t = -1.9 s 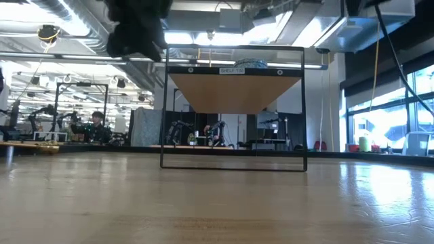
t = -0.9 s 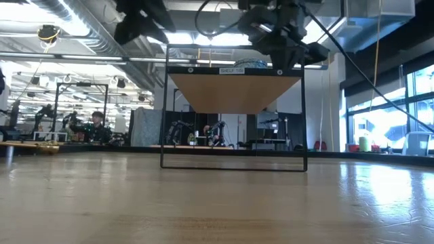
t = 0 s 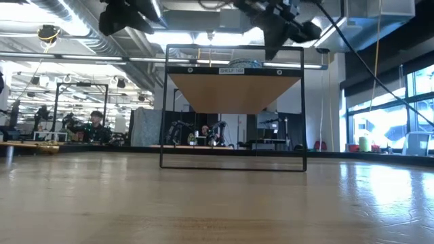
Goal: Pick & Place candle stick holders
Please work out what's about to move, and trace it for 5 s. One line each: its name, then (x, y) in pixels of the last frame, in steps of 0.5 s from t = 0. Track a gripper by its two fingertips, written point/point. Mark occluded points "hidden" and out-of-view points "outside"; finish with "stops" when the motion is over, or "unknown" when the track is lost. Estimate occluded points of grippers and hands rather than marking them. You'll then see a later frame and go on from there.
robot's left gripper: (153, 33)/(157, 23) (86, 58)/(89, 51) (61, 68)/(67, 64) (59, 80)/(64, 74) (67, 73)/(70, 60) (45, 60)/(36, 38) (36, 74)/(22, 56) (8, 57)/outside (17, 48)/outside (5, 43)/outside outside
robot's right gripper: (269, 60)/(269, 60) outside outside outside outside outside outside outside outside outside outside

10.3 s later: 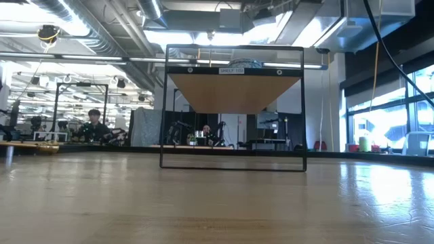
thin black candlestick holder: hidden hidden (230, 4) (246, 7) (265, 15) (256, 31) (244, 36) (237, 38) (232, 40) (228, 46) (231, 50)
robot's left gripper: outside outside outside outside (152, 1)/outside (151, 14)/(160, 4) (154, 18)/(163, 7) (156, 17)/(164, 6) (156, 18)/(164, 6) (157, 16)/(165, 4) (158, 15)/(166, 3)
robot's right gripper: outside outside outside outside outside (244, 7)/(244, 8) (233, 25)/(233, 26) (228, 34)/(228, 34) (228, 41)/(228, 42) (223, 54)/(224, 54) (226, 59)/(226, 59)

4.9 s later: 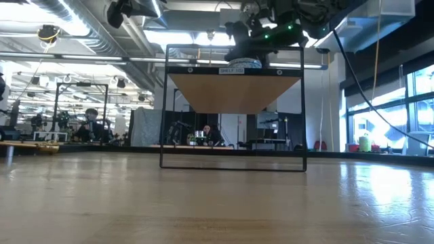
robot's left gripper: (158, 15)/(166, 3) (159, 15)/(166, 3) (159, 14)/(166, 1) (159, 13)/(167, 1) (160, 13)/(167, 0) (160, 13)/(167, 0) (160, 13)/(167, 0) (161, 12)/outside (163, 14)/(170, 1) (147, 43)/(155, 30) (123, 54)/(130, 41)
robot's right gripper: (225, 59)/(226, 60) (224, 57)/(225, 57) (222, 59)/(222, 60) (223, 61)/(224, 62) (223, 63)/(225, 64) (225, 63)/(229, 65) (224, 60)/(232, 65) (234, 57)/(241, 63) (248, 13)/(251, 26) outside outside

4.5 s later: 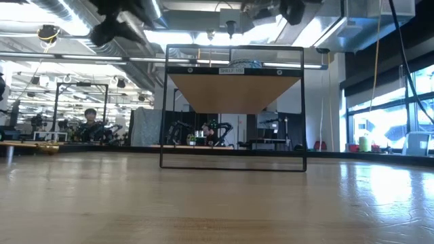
robot's left gripper: (147, 43)/(155, 30) (123, 54)/(130, 41) (82, 30)/(78, 6) outside outside outside outside outside outside outside outside

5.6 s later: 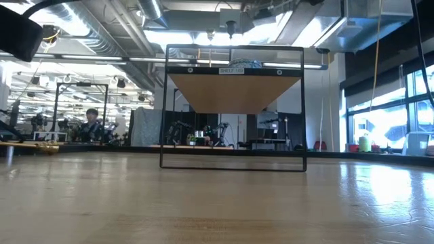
pink glass candle holder: hidden hidden hidden hidden hidden (60, 52) (150, 36) (181, 51) (194, 62) (201, 66) (203, 69)
robot's left gripper: outside outside outside outside outside (54, 75)/(60, 62) (152, 54)/(164, 41) (181, 64)/(186, 53) (200, 74)/(198, 65) (205, 79)/(199, 72) (204, 87)/(198, 80)

